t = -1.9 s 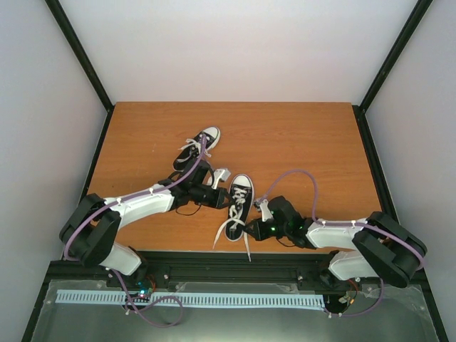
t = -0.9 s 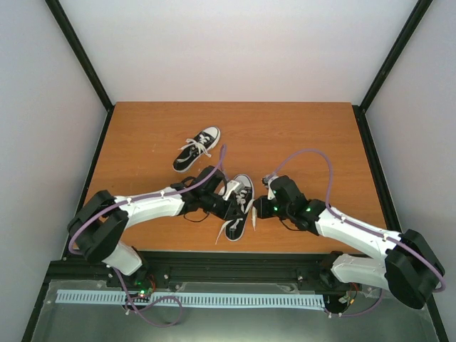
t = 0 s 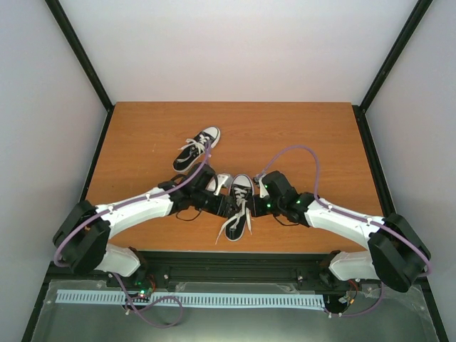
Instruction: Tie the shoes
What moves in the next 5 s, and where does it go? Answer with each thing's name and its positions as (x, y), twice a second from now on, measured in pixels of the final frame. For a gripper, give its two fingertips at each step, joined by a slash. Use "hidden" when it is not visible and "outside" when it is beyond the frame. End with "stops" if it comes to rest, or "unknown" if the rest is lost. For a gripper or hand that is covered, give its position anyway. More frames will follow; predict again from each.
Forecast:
robot's left gripper: (227, 207)/(239, 210) (229, 207)/(235, 207) (233, 209)/(238, 209) (238, 208)/(238, 208) (234, 200)/(234, 200) (227, 196)/(231, 195) (225, 190)/(234, 190) (231, 197)/(234, 197) (236, 207)/(236, 207) (236, 218)/(236, 218) (227, 213)/(235, 215)

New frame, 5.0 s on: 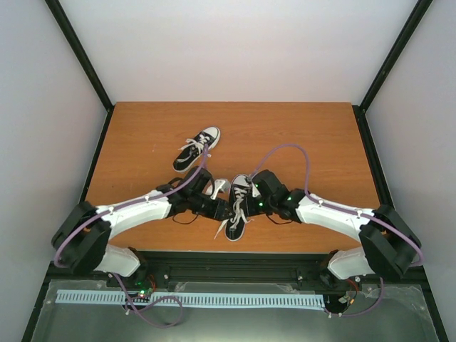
robot's left gripper: (228, 214)/(235, 216) (224, 204)/(232, 204) (229, 204)/(235, 204) (230, 210)/(233, 210) (236, 218)/(236, 218) (239, 222)/(240, 223) (230, 207)/(240, 210) (229, 210)/(237, 211) (233, 208)/(236, 208) (234, 204)/(234, 204) (234, 203)/(235, 203)

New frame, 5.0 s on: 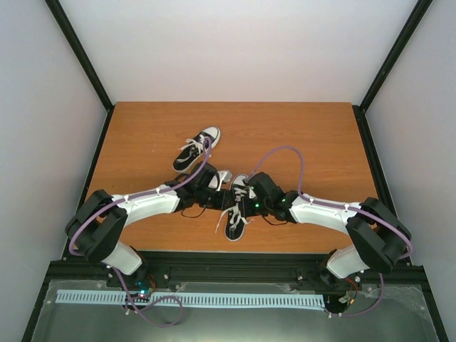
robot's left gripper: (235, 203)/(235, 203) (236, 207)/(239, 207) (226, 198)/(233, 198) (224, 200)/(230, 199) (229, 202)/(234, 202) (232, 204)/(237, 204) (234, 205)/(238, 205) (235, 205)/(239, 204) (228, 197)/(234, 197) (230, 198)/(234, 198) (232, 201)/(236, 201)

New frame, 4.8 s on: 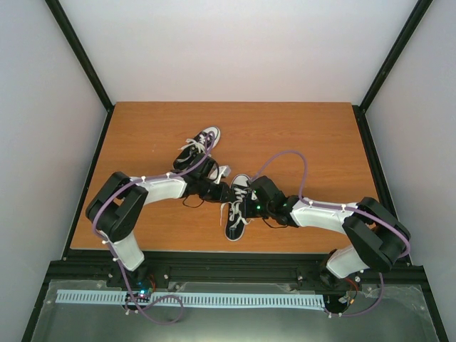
robot's left gripper: (231, 199)/(235, 199) (231, 206)/(235, 206) (220, 198)/(230, 199) (221, 198)/(234, 201) (210, 184)/(228, 190) (202, 183)/(222, 187) (228, 198)/(234, 199) (231, 199)/(236, 200) (231, 200)/(235, 201) (236, 198)/(236, 198) (246, 201)/(246, 201)
robot's right gripper: (239, 207)/(240, 207) (241, 207)/(241, 207) (243, 207)/(243, 207) (244, 207)/(244, 207) (244, 207)/(244, 207) (244, 207)/(244, 207) (244, 207)/(244, 207) (244, 207)/(244, 207) (244, 207)/(244, 207) (244, 207)/(244, 207) (246, 213)/(247, 213)

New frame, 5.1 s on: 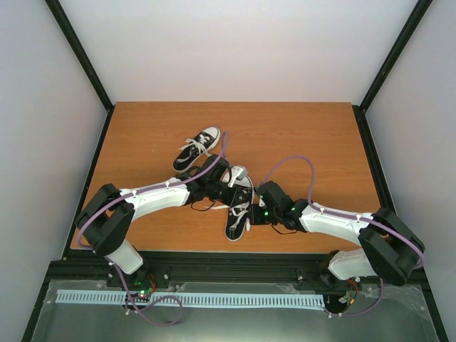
robot's left gripper: (248, 200)/(248, 200) (244, 214)/(244, 214) (242, 222)/(242, 222) (237, 214)/(244, 217) (230, 204)/(236, 205) (234, 203)/(238, 204) (236, 205)/(239, 205) (238, 206)/(241, 207) stops

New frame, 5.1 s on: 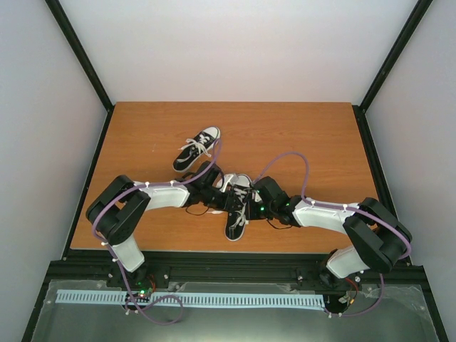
robot's right gripper: (243, 210)/(243, 210) (242, 210)/(242, 210) (242, 209)/(242, 209) (241, 209)/(241, 209) (242, 210)/(242, 210) (243, 208)/(244, 208) (243, 206)/(249, 206) (237, 213)/(243, 213) (235, 211)/(241, 211) (233, 207)/(240, 206) (233, 206)/(239, 206)

